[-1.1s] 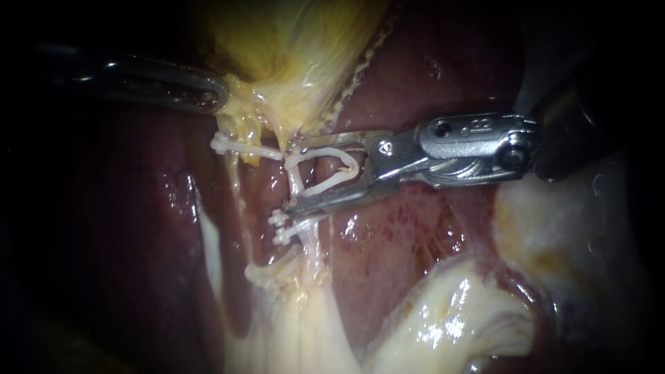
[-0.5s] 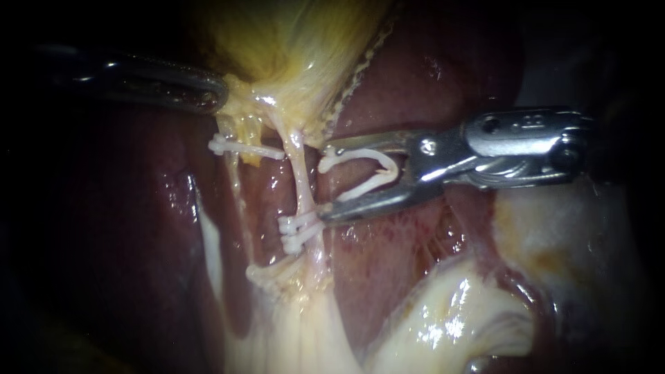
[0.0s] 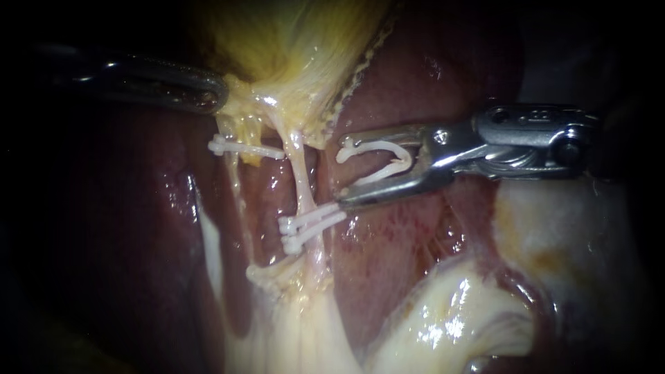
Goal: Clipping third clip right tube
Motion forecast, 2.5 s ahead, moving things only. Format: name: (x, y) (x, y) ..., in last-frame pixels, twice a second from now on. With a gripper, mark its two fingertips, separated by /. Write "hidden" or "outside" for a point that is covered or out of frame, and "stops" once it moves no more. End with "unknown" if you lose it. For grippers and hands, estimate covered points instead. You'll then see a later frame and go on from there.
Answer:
white surgical clip: (374, 165) (336, 181) (300, 177) (302, 148) (294, 151) (297, 150)
right gripper: (342, 141)/(338, 201) (306, 161)/(300, 212) (261, 168)/(264, 199) (256, 139)/(263, 171) (248, 149)/(250, 167) (250, 150)/(252, 166)

